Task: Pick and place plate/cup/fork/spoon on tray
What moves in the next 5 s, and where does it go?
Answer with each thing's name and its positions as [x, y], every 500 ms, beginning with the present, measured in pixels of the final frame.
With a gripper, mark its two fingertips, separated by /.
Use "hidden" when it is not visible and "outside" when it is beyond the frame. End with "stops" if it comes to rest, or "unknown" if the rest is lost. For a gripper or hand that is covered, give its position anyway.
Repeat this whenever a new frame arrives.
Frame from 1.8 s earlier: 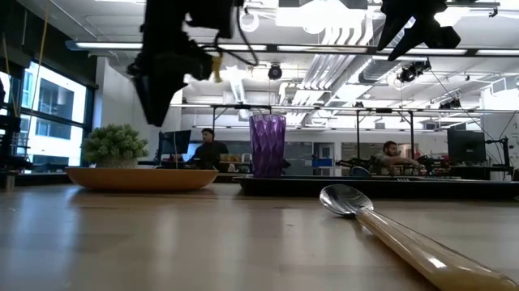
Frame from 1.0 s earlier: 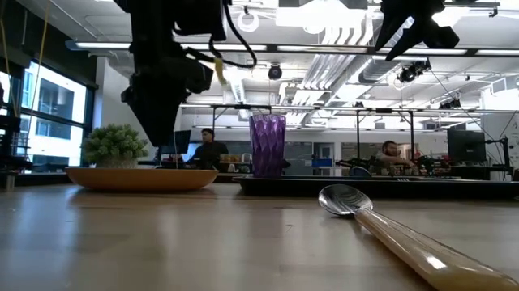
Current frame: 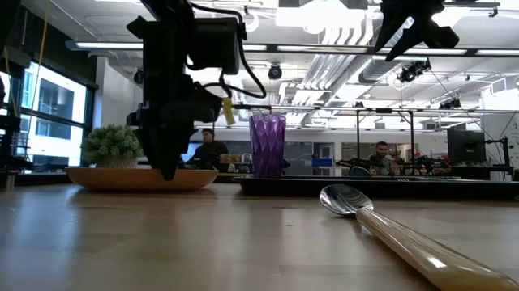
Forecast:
orange plate: [142, 178] [139, 178] [132, 175] [149, 156] [184, 121] [234, 95] [276, 80] [299, 68] [305, 64] stops
robot's left gripper: [161, 176]/[168, 179] [163, 178]/[164, 178] [151, 177]/[151, 177] [175, 136]/[175, 136] [204, 88]/[204, 88] [220, 61]/[220, 61] [243, 59]/[243, 59] [241, 58]/[241, 58] [241, 60]/[241, 60] stops
robot's right gripper: [377, 52]/[386, 61] [377, 52]/[386, 61] [377, 52]/[386, 61] [377, 52]/[386, 61] [377, 52]/[386, 61] [376, 53]/[385, 62] [364, 46]/[374, 55] [367, 49]/[377, 59] [366, 70]/[377, 79] [365, 86]/[368, 88] [363, 86]/[364, 86]

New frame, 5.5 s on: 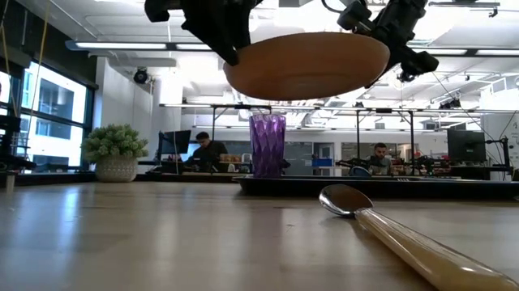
orange plate: [307, 66] [336, 95] [353, 129] [350, 158] [350, 164] [349, 169] [349, 174] stops
robot's left gripper: [249, 60]/[236, 64] [227, 63]/[212, 66] [219, 45]/[211, 44] [217, 48]/[212, 47] [216, 53]/[212, 52] [216, 56]/[212, 55] [216, 56]/[212, 55] [216, 56]/[212, 55] [216, 56]/[212, 56] [216, 56]/[212, 56] [212, 64]/[218, 60]
robot's right gripper: [365, 86]/[365, 86] [387, 98]/[387, 98] [401, 124]/[401, 124] [394, 150]/[394, 150] [394, 163]/[394, 163] [395, 171]/[395, 171] [397, 178]/[399, 178] [395, 177]/[401, 179] [395, 175]/[401, 177] [404, 170]/[410, 172] [379, 119]/[384, 122]

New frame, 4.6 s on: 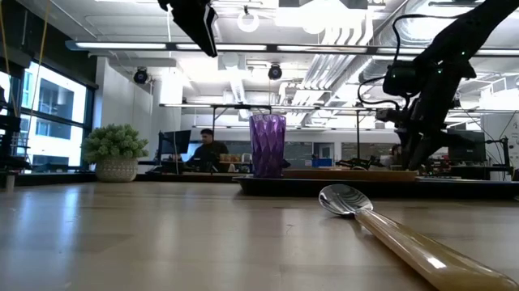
robot's left gripper: [215, 56]/[212, 56] [212, 66]/[219, 62] [215, 104]/[226, 101] [230, 136]/[243, 134] [231, 164]/[245, 164] [228, 175]/[242, 175] [229, 184]/[243, 184] [235, 184]/[241, 184] [232, 184]/[238, 184] [220, 190]/[226, 191] [218, 191]/[224, 192]
robot's right gripper: [403, 169]/[409, 171] [377, 111]/[382, 115] [372, 87]/[377, 91] [377, 90]/[381, 94] stops

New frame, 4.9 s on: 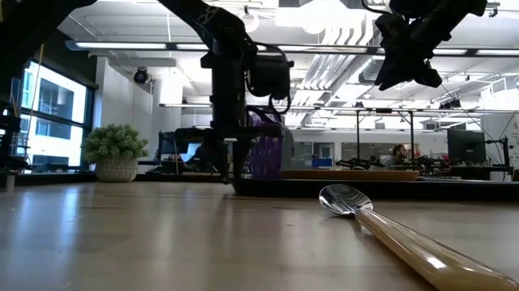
orange plate: [349, 175] [345, 175] [332, 175] [303, 175] [285, 175] [278, 175] [273, 174] stops
black tray: [376, 188] [372, 188] [355, 187] [322, 187] [301, 186] [293, 186] [287, 186] stops
purple cup: [266, 148] [264, 148] [255, 148] [232, 148] [216, 148] [212, 148] stops
metal fork: [428, 180] [428, 180] [417, 180] [387, 179] [369, 179] [363, 179] [358, 179] stops
robot's left gripper: [219, 191]/[225, 192] [215, 187]/[220, 187] [200, 188]/[206, 189] [177, 183]/[182, 183] [159, 185]/[165, 185] [149, 185]/[155, 185] [150, 180]/[156, 180] [153, 179]/[160, 179] [151, 179]/[164, 178] [147, 178]/[161, 178] [162, 137]/[175, 133]

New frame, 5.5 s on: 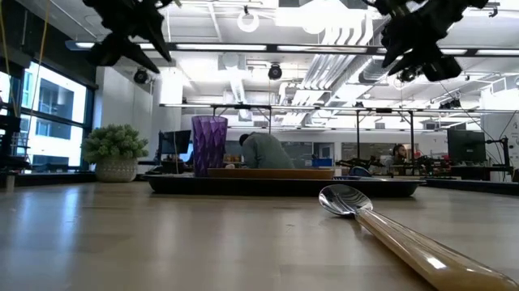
spoon with wooden handle: [415, 247] [415, 247] [415, 247] [415, 247] [415, 247] [415, 247] [415, 247] [415, 247] [415, 247] [407, 246] [396, 245]
robot's left gripper: [160, 73]/[170, 63] [158, 63]/[165, 52] [158, 63]/[165, 52] [158, 63]/[165, 52] [158, 63]/[165, 52] [155, 65]/[160, 56] [153, 67]/[158, 58] stops
robot's right gripper: [384, 68]/[388, 74] [395, 29]/[402, 37] outside outside [390, 14]/[400, 26] [372, 74]/[406, 93] [350, 130]/[390, 149] [347, 187]/[385, 202] [353, 212]/[391, 226] [367, 221]/[370, 222] [365, 222]/[365, 222]

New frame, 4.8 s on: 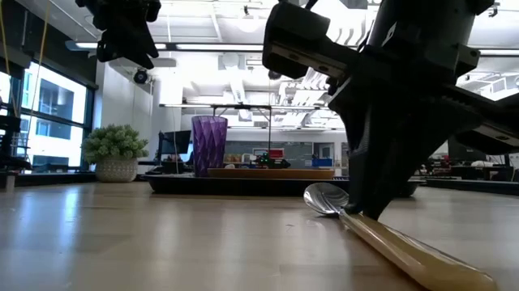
spoon with wooden handle: [398, 245] [392, 245] [391, 245] [417, 230] [418, 230] [418, 230] [418, 230] [420, 230] [419, 219] [405, 177] [349, 123]
robot's right gripper: [365, 222]/[365, 222] [361, 221]/[361, 221] [356, 212]/[377, 220] [325, 133]/[355, 145] [346, 161]/[373, 167] [342, 196]/[368, 202] [343, 208]/[370, 213] [361, 217]/[366, 218] [363, 202]/[364, 202] [339, 168]/[340, 168] [313, 117]/[313, 117]

